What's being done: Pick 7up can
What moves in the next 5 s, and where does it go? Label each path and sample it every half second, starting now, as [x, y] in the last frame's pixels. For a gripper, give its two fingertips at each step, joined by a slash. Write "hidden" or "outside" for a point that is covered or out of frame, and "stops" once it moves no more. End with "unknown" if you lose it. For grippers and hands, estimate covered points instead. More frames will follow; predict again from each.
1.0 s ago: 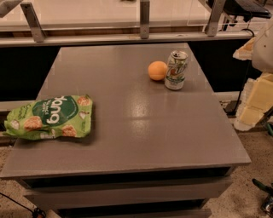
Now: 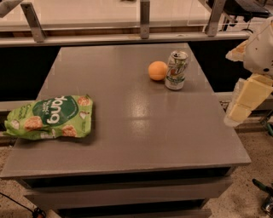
robot gripper: [229, 123]/[227, 56] [220, 119]/[224, 59] [209, 116]/[221, 60] [205, 114]/[219, 60] [194, 109]/[215, 59] [187, 103]/[216, 57] [184, 98]/[215, 57] [181, 94]/[213, 57] [179, 90]/[211, 57] [174, 87]/[205, 54] [168, 83]/[197, 51]

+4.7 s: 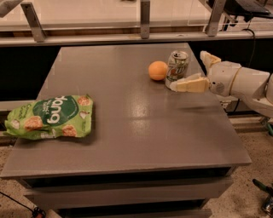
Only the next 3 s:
7up can: [177, 70] [177, 70] [176, 70] [175, 70] [175, 70] [181, 63] [198, 44]
robot gripper: [172, 86]/[203, 54] [166, 81]/[194, 49] [162, 76]/[186, 48] [160, 71]/[178, 49] [160, 68]/[175, 50] [166, 61]/[181, 43] [182, 41]/[196, 23]

